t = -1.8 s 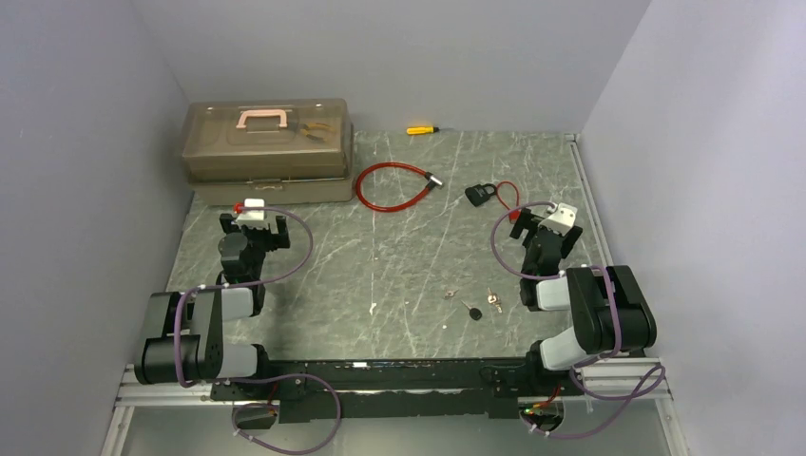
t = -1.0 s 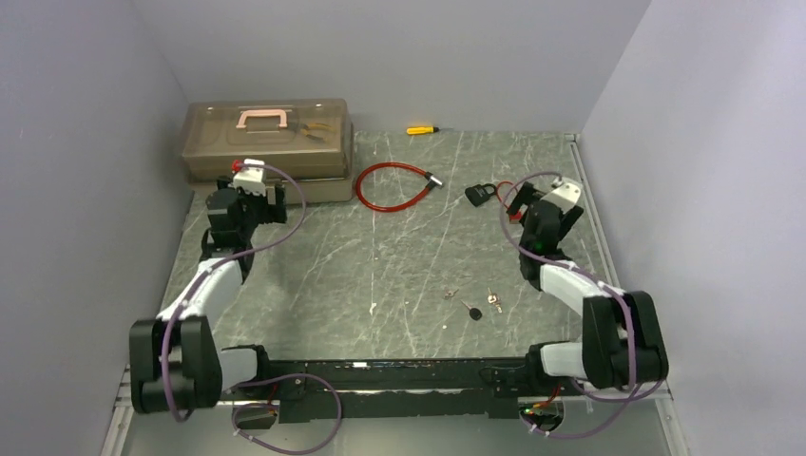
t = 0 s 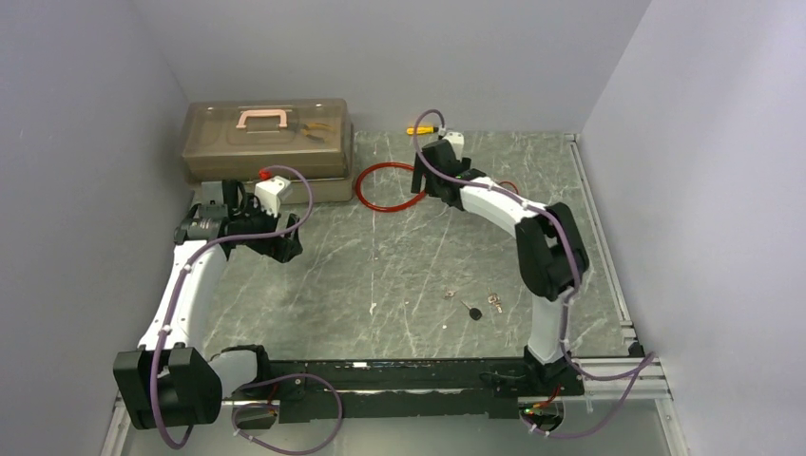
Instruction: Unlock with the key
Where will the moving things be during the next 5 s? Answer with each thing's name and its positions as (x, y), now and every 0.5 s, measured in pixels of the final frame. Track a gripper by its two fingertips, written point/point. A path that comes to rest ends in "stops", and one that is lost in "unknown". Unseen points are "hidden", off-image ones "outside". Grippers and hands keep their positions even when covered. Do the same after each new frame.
red cable lock with silver cylinder: (397, 186) (397, 186) (394, 193) (366, 237) (353, 259) stops
black padlock: hidden (480, 194) (480, 194) (480, 194) (480, 194) (480, 194) (480, 194) (479, 194) (465, 206) (427, 240) (413, 255)
small red padlock with thin cable loop: (509, 202) (509, 202) (509, 202) (509, 202) (509, 202) (509, 202) (509, 202) (508, 202) (493, 207) hidden hidden
robot's right gripper: (421, 186)/(452, 189) (403, 197)/(430, 197) (409, 205)/(421, 205) (402, 244)/(414, 243) (378, 260)/(402, 256) (470, 171)/(499, 182) (485, 179)/(512, 191) (481, 179)/(505, 191) (466, 195)/(481, 201) (416, 230)/(431, 232) (411, 237)/(437, 239)

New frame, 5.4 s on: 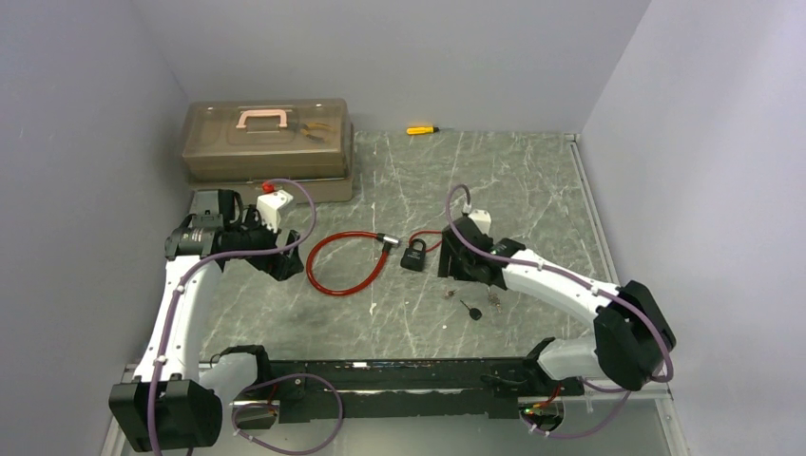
robot's left gripper: (277, 249)/(303, 267) (281, 252)/(306, 272) (282, 252)/(307, 272) (282, 251)/(306, 272) (288, 247)/(311, 270) (315, 237)/(329, 280) (345, 238)/(355, 285) (362, 243)/(368, 289) (337, 237)/(352, 279) (308, 254)/(329, 284) (287, 251)/(310, 278)
robot's right gripper: (444, 269)/(469, 272) (442, 286)/(458, 287) (443, 291)/(456, 292) (445, 292)/(446, 292) (433, 281)/(434, 280) (394, 255)/(395, 254) (367, 261)/(367, 260) (361, 275)/(361, 275) (384, 289)/(390, 281) (397, 347)/(403, 336) (394, 373)/(396, 355)

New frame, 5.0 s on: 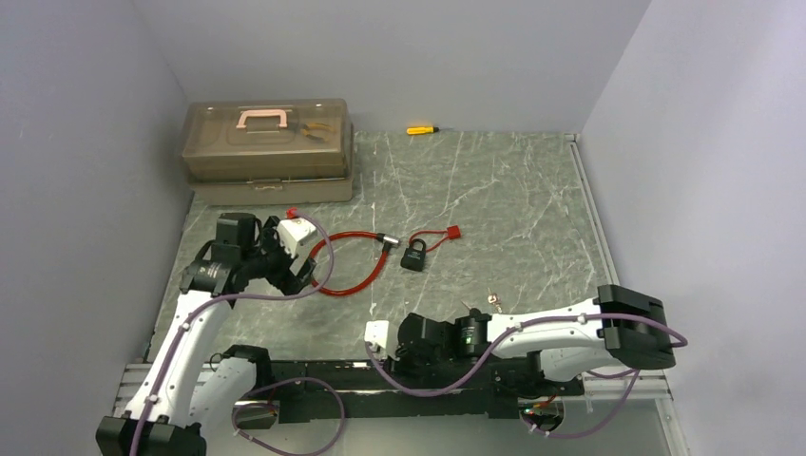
robot's left gripper: (289, 252)/(312, 279) (278, 247)/(302, 270) (282, 246)/(306, 270) (284, 245)/(307, 268) (285, 243)/(309, 267) (285, 242)/(309, 266) (287, 246)/(310, 267) (271, 243)/(293, 263) (291, 236)/(303, 268) (317, 243)/(324, 278) (301, 224)/(316, 251)
robot's right gripper: (396, 373)/(398, 355) (384, 366)/(384, 350) (384, 363)/(385, 349) (384, 364)/(384, 356) (382, 360)/(382, 359) (386, 338)/(386, 337) (403, 278)/(403, 278) (403, 290)/(417, 269) (417, 276)/(432, 258) (432, 248)/(454, 240) (469, 254)/(494, 259)

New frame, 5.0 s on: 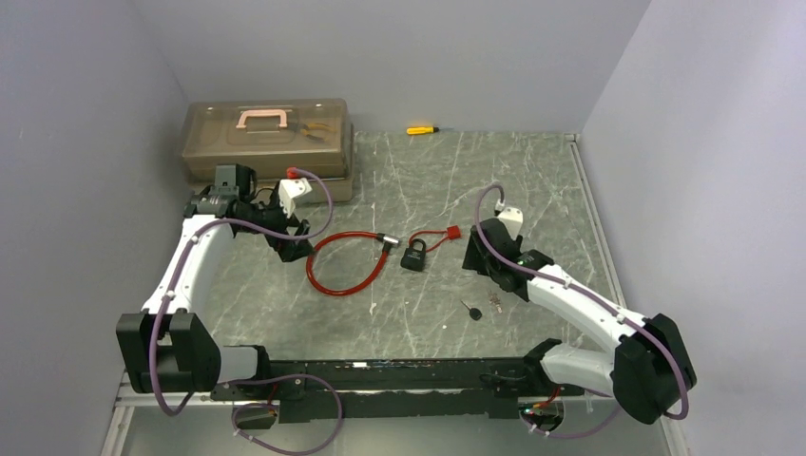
silver keys on a ring: (494, 301) (494, 301) hidden hidden hidden (395, 258) (380, 261) (375, 263) (374, 264) (371, 265) (370, 270)
robot's left gripper: (300, 225)/(315, 252) (294, 233)/(312, 257) (293, 225)/(312, 247) (304, 231)/(322, 255) (336, 238)/(341, 277) (367, 224)/(366, 270) (375, 240)/(373, 260) (375, 254)/(372, 266) (373, 261)/(373, 261) (368, 258)/(368, 258) (360, 272)/(360, 272)
robot's right gripper: (471, 257)/(496, 262) (485, 282)/(503, 288) (487, 291)/(492, 293) (471, 279)/(472, 279) (422, 244)/(423, 244) (391, 248)/(391, 248) (377, 258)/(377, 258) (376, 258)/(377, 257) (375, 260)/(375, 259) (376, 255)/(381, 246) (383, 244)/(385, 236)

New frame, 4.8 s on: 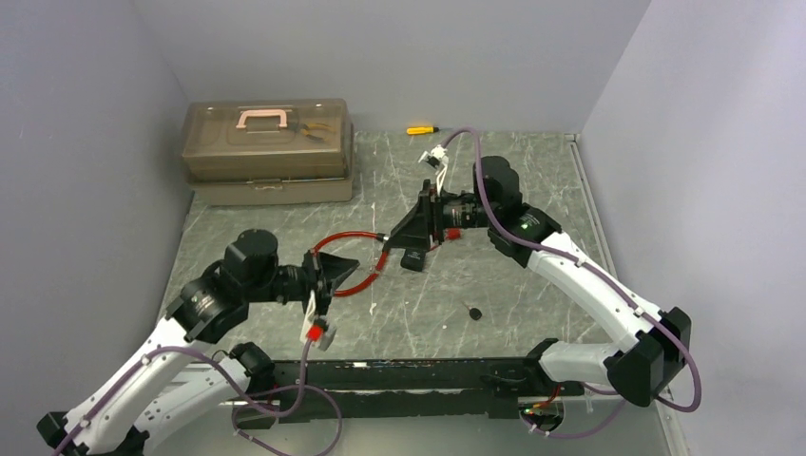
red cable lock with silver cylinder: (351, 263) (351, 263) (351, 263) (351, 263) (351, 263) (351, 263) (351, 263) (348, 261) (344, 257) (350, 241) (348, 271)
silver keys on a ring: (368, 267) (374, 273) (378, 276) (376, 274) (381, 274) (412, 258) (435, 252) (441, 249) (444, 245) (427, 249) (407, 256)
robot's left gripper: (359, 265)/(359, 265) (365, 269)/(365, 269) (368, 264)/(368, 264) (368, 263)/(368, 263) (369, 234)/(359, 255) (351, 207)/(352, 244) (372, 218)/(368, 245) (378, 235)/(373, 247) (374, 241)/(374, 241) (363, 211)/(363, 211) (354, 238)/(354, 238)
robot's right gripper: (386, 243)/(391, 233) (381, 253)/(381, 248) (376, 262)/(375, 259) (374, 266)/(373, 266) (379, 269)/(379, 269) (416, 249)/(416, 249) (440, 247)/(440, 247) (448, 241)/(448, 241) (451, 238)/(451, 238) (424, 242)/(424, 242) (411, 252)/(412, 252)

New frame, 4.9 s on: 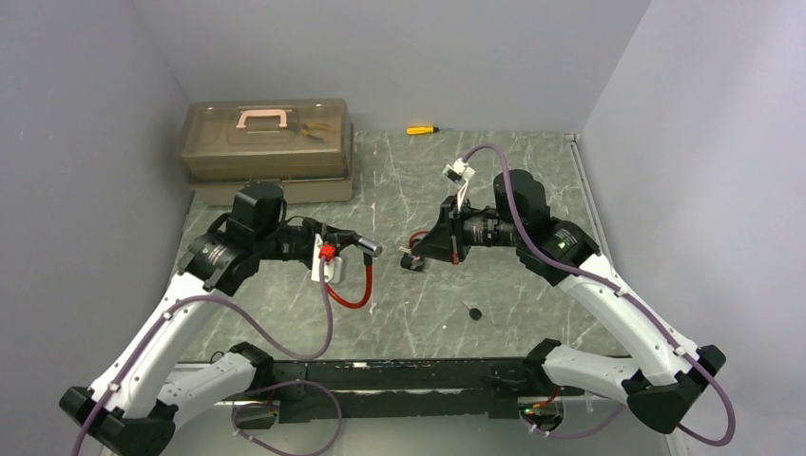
silver keys on a ring: (408, 254) (398, 268) (399, 265) (399, 267) (398, 262) (398, 267) stops
robot's right gripper: (413, 250)/(413, 249) (403, 262)/(403, 262) (404, 261)/(404, 260) (403, 259)/(403, 259) (401, 256)/(401, 256) (400, 259)/(400, 258) stops

